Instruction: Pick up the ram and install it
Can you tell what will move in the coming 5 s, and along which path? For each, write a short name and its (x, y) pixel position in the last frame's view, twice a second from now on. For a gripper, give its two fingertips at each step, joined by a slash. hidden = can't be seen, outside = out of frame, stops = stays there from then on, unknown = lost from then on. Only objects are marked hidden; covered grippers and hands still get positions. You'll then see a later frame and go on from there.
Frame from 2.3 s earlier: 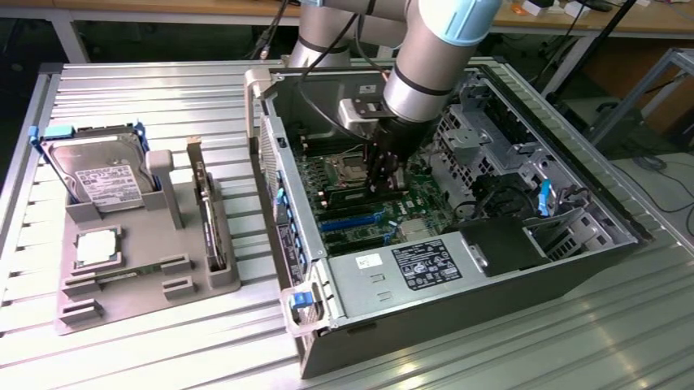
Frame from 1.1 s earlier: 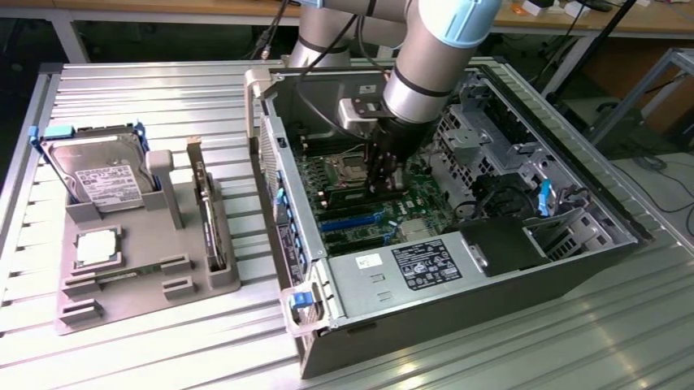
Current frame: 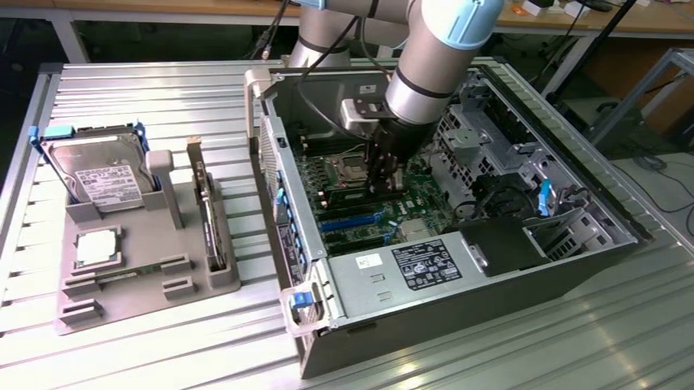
gripper: (369, 194)/(369, 196) (369, 194)/(369, 197) (369, 195)/(369, 197) (368, 195)/(369, 197) (368, 194)/(369, 198) (370, 186)/(372, 192) (377, 175)/(377, 175) stops

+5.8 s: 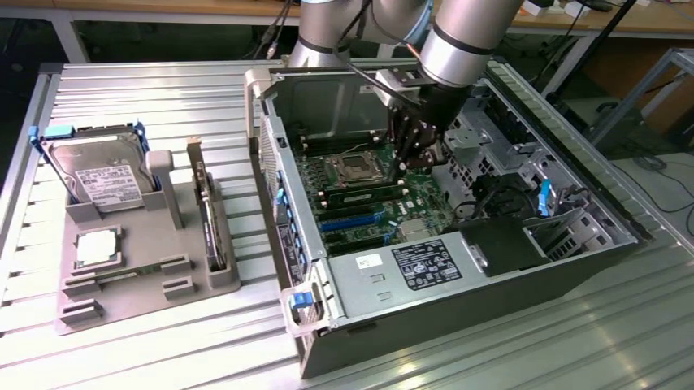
gripper: (396, 176)/(396, 176) (396, 177)/(396, 177) (401, 176)/(401, 177) (401, 179)/(401, 179) (403, 183)/(403, 183) (402, 186)/(402, 186) (401, 186)/(401, 187) (390, 185)/(390, 185) (376, 187)/(376, 188) (363, 189)/(363, 189) (346, 191)/(346, 191)

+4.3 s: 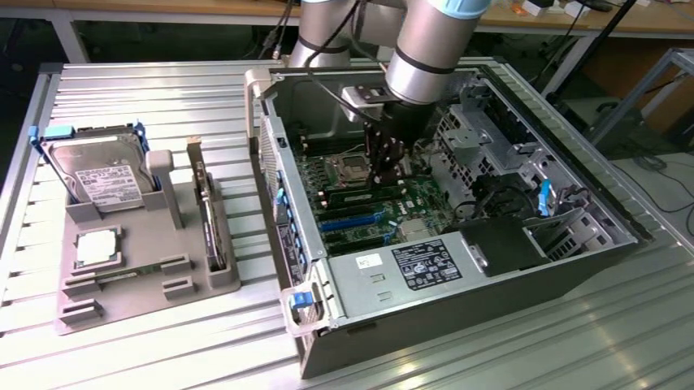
gripper: (367, 188)/(368, 189) (353, 190)/(353, 190) (341, 191)/(341, 192) (340, 195)/(340, 195) (342, 184)/(342, 185) (353, 173)/(353, 174) (374, 171)/(374, 171) (400, 167)/(400, 168) (412, 163)/(412, 163) (417, 154)/(417, 154) (420, 140)/(420, 140)

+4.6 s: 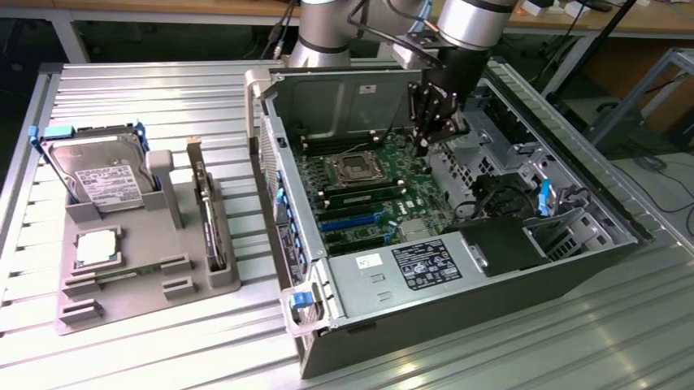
gripper: (417, 151)/(417, 152) (420, 140)/(420, 140) (420, 140)/(420, 140) (420, 140)/(420, 140) (418, 140)/(419, 140) (417, 140)/(418, 140) (416, 139)/(416, 139) (414, 138)/(414, 138) stops

